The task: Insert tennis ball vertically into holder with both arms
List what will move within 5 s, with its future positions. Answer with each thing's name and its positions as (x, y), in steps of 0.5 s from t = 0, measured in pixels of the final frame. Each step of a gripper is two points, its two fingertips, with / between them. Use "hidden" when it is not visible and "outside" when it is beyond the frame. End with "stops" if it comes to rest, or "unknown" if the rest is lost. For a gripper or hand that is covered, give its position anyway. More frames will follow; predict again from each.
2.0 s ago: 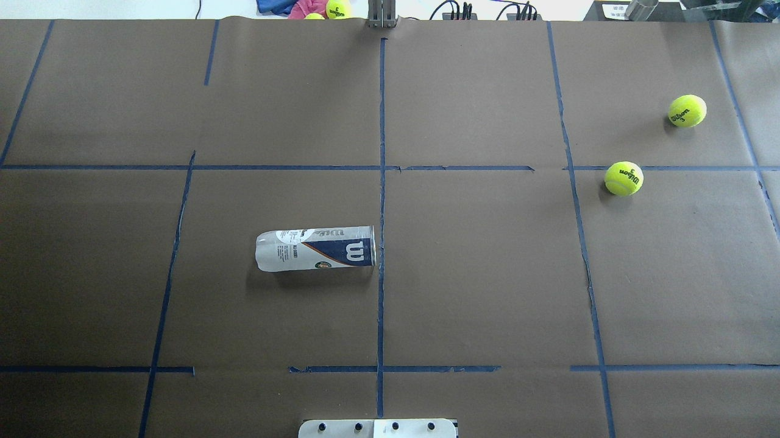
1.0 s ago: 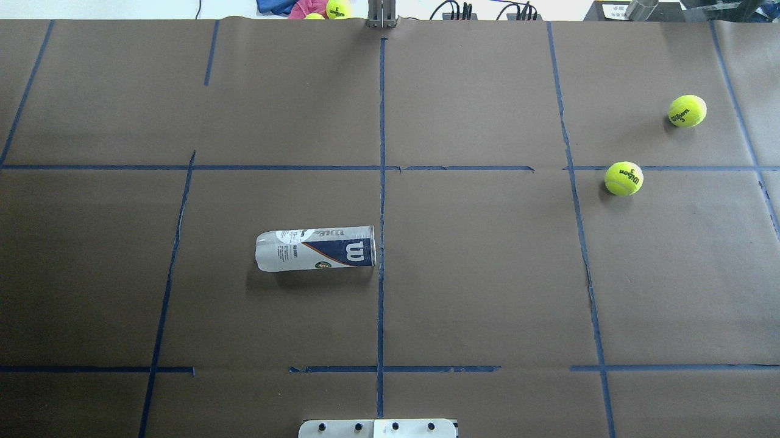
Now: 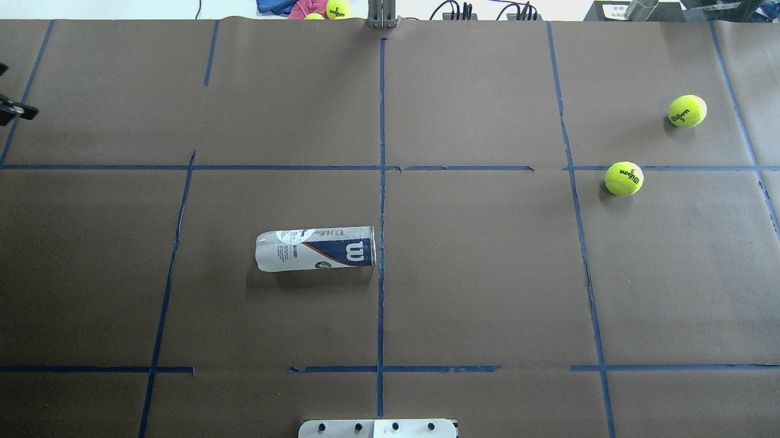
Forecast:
Wilson tennis ball can: (316, 248) (316, 248) (316, 248) (316, 248) (316, 248) (316, 248) (316, 248) (316, 248) (316, 248) (318, 245) (333, 223)
robot's left gripper: outside/(1, 108) (155, 85)/(172, 128) (283, 141)/(298, 186) (344, 185)/(355, 233) (357, 210)/(363, 259) (356, 220)/(361, 266) (356, 228)/(361, 273) (358, 229)/(363, 273) (357, 230)/(361, 273) (359, 231)/(363, 269) (371, 206)/(376, 244)

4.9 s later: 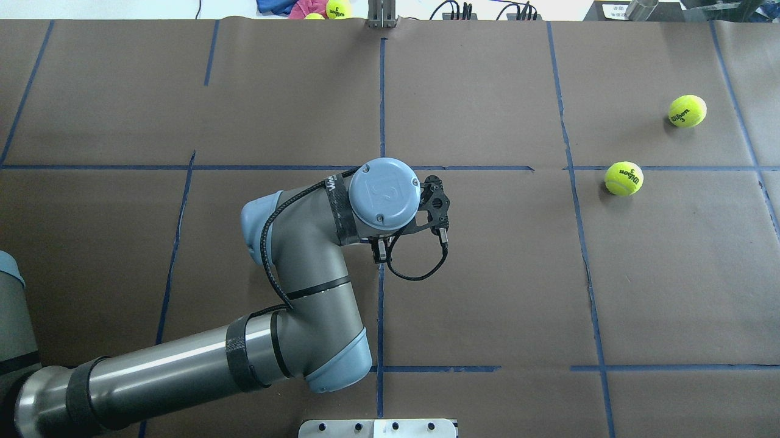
Wilson tennis ball can: (327, 231) (363, 184) (400, 157) (404, 152) (393, 164) (385, 181) (377, 199) stops
robot's left gripper: (368, 214)/(373, 251) (391, 160)/(401, 202) (432, 114)/(453, 157) (428, 110)/(449, 153) (393, 127)/(410, 166) (386, 156)/(402, 193) (376, 163)/(395, 202) (371, 164)/(391, 204) stops
robot's right gripper: outside outside outside outside outside outside outside (777, 150)/outside (695, 145)/(735, 130) (637, 160)/(672, 144) (616, 175)/(649, 157)

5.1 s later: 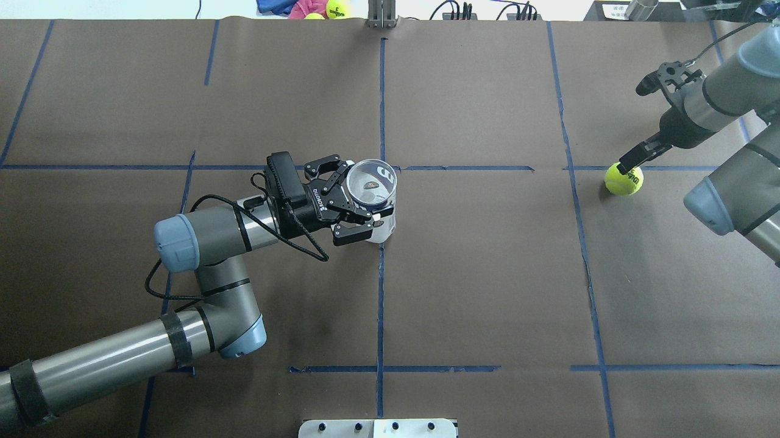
yellow tennis ball: (624, 179) (624, 179) (609, 166) (569, 154) (514, 143) (453, 142) (387, 167) (366, 176) (372, 193) (374, 217) (374, 221)
robot's right gripper: (614, 177)/(647, 160) (606, 193)/(636, 175) (596, 184)/(618, 171) (554, 150)/(580, 142) (505, 135)/(538, 130) (423, 145)/(464, 147) (360, 169)/(404, 173) (343, 174)/(386, 178) (342, 172)/(396, 176) (340, 171)/(399, 175) (380, 144)/(438, 144)

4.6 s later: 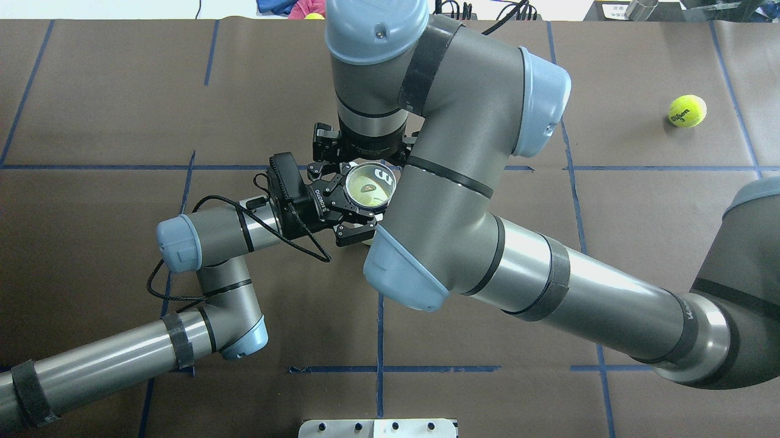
yellow tennis ball: (686, 111) (686, 111) (686, 111) (686, 111) (686, 111) (686, 111) (683, 106) (678, 99) (673, 91) (639, 86) (600, 86)
robot's right gripper: (342, 169)/(401, 173) (396, 137)/(453, 136) (519, 103)/(569, 91) (635, 94)/(674, 74) (680, 99)/(711, 77) (686, 113)/(715, 90) (678, 127)/(707, 104) (672, 127)/(698, 105) (662, 110)/(683, 94) (628, 84)/(653, 72) (568, 98)/(601, 90)

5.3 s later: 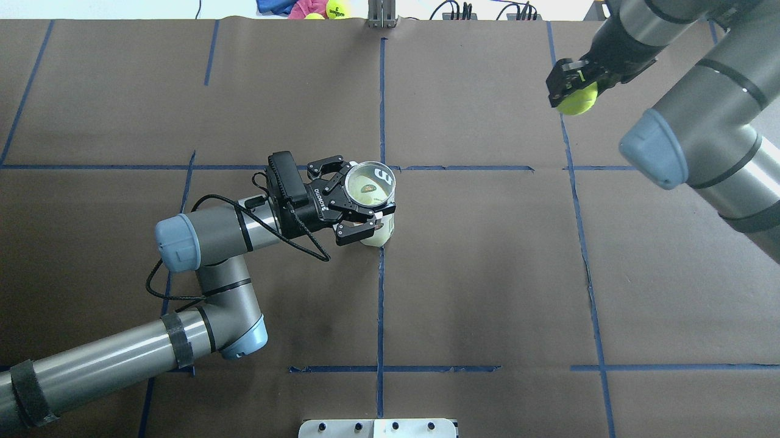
yellow tennis ball: (576, 95) (423, 139) (386, 150) (372, 176) (372, 201) stops
robot's left gripper: (376, 169)/(395, 207) (376, 169)/(395, 207) (377, 169)/(396, 207) (378, 169)/(397, 207) (378, 169)/(397, 207) (376, 165)/(395, 205) (374, 145)/(396, 189) (348, 110)/(375, 153) (297, 69)/(330, 105) (216, 39)/(252, 67) (98, 10)/(136, 37)
robot's right gripper: (507, 112)/(543, 109) (399, 141)/(441, 145) (358, 152)/(400, 156) (344, 165)/(390, 169) (337, 166)/(397, 171) (354, 151)/(414, 152) (447, 115)/(504, 108) (562, 90)/(613, 75) (686, 91)/(731, 71) outside outside

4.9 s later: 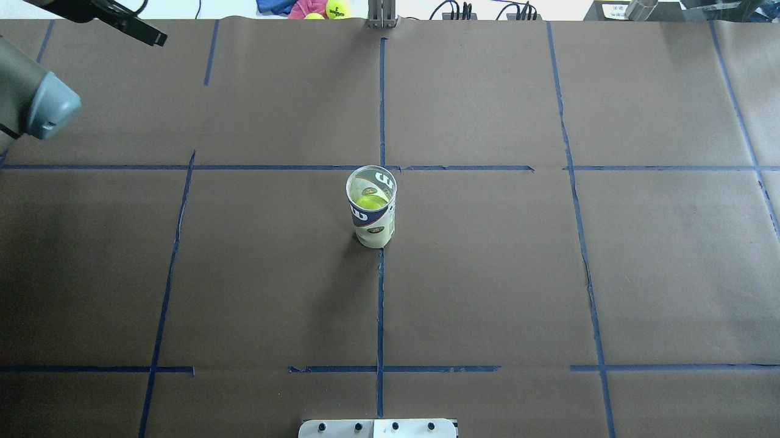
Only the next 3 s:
robot's left gripper: (117, 12)/(155, 38) outside/(33, 40) outside outside outside outside outside

